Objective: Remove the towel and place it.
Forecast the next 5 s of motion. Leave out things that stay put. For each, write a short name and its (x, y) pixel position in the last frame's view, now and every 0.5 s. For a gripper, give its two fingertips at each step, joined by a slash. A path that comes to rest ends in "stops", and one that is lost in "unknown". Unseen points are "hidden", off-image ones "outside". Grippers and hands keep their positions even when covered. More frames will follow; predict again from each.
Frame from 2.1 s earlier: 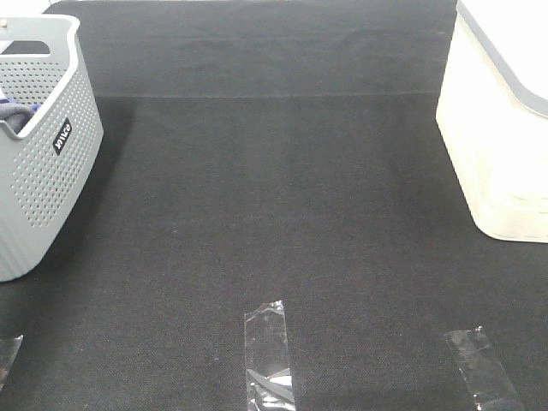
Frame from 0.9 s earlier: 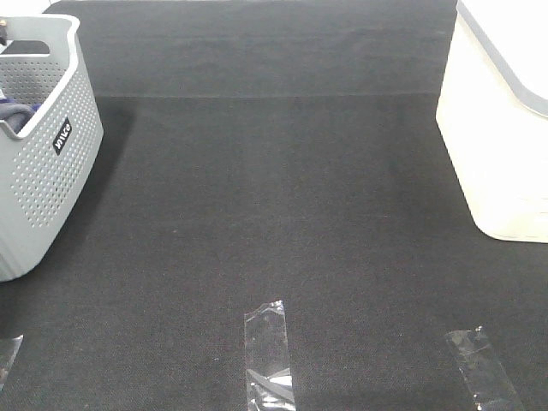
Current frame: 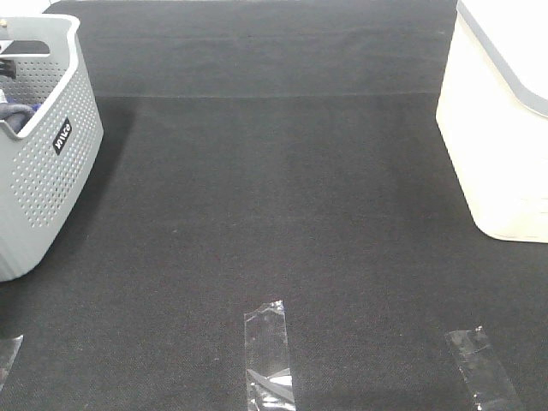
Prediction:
grey towel: (12, 116) (12, 116) (12, 116) (12, 116) (12, 116) (12, 116) (12, 116) (12, 111) (13, 91) (23, 55) (135, 57)

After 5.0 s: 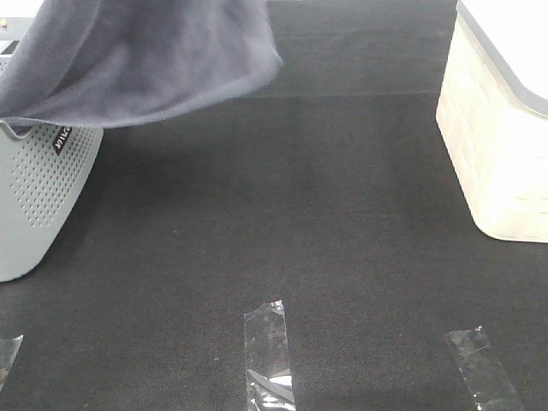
grey towel: (135, 57) (192, 103) (218, 103) (225, 113) (220, 107) (222, 109) (225, 116) (228, 124) (227, 127) (233, 110) (250, 98)
right gripper: outside outside (433, 204)/(479, 170) (379, 157)/(415, 128) (356, 164)/(378, 145) (348, 168)/(363, 154) (350, 174)/(359, 163) (352, 179)/(356, 171) (360, 167)/(360, 161) (408, 113)/(407, 107) outside

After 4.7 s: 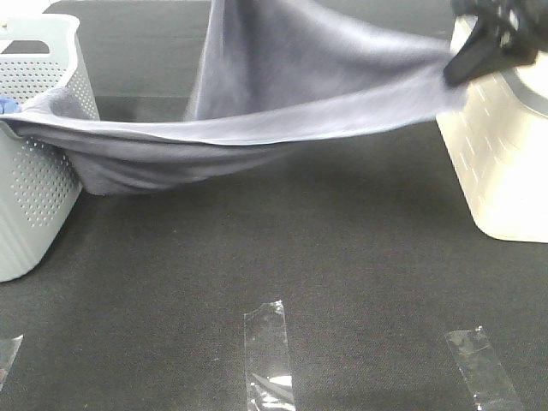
grey towel: (242, 94) (258, 102) (269, 85) (282, 73) (297, 84) (300, 98) (295, 88) (288, 64) (288, 68) (297, 80) (305, 97)
left gripper: outside outside outside outside outside outside outside outside outside (159, 9)/(165, 9) (139, 51)/(147, 48)
right gripper: (447, 80)/(445, 74) outside outside outside outside (452, 13)/(450, 9) (437, 4)/(434, 1) outside outside outside (448, 46)/(452, 51)

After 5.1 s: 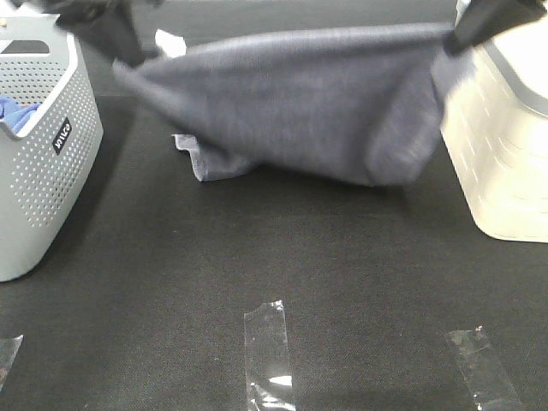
grey towel: (307, 102) (294, 170) (281, 237) (269, 300) (271, 299) (271, 297) stops
left gripper: (133, 65)/(140, 62) outside outside outside outside outside outside outside outside (145, 145)/(191, 148) (150, 160)/(193, 163)
right gripper: (448, 46)/(452, 51) outside outside outside outside outside outside outside outside (369, 76)/(393, 79) (350, 119)/(374, 120)

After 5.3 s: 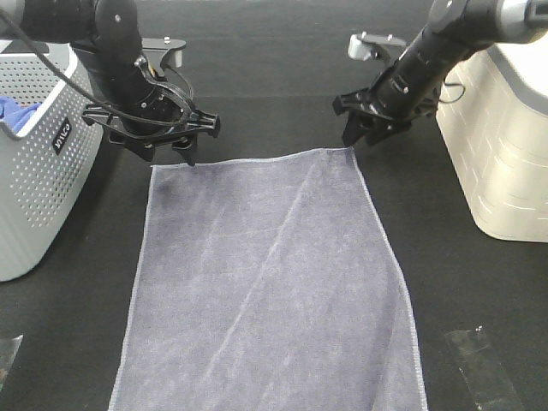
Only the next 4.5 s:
grey towel: (269, 295) (269, 295) (269, 295) (269, 295) (271, 293) (277, 289) (277, 289) (277, 289) (276, 287) (273, 274)
left gripper: (150, 161)/(193, 165) (150, 161)/(193, 165) (150, 161)/(193, 165) (150, 161)/(193, 165) (151, 161)/(193, 165) (156, 141)/(198, 144) (149, 167)/(189, 170) (153, 175)/(190, 179) (177, 174)/(183, 175) (173, 136)/(178, 136)
right gripper: (346, 146)/(370, 145) (345, 161)/(369, 157) (340, 158)/(366, 154) (350, 159)/(356, 158) (362, 150)/(367, 150) (375, 140)/(379, 140) (375, 140)/(379, 140) (375, 140)/(379, 140) (375, 140)/(379, 140) (375, 121)/(379, 121)

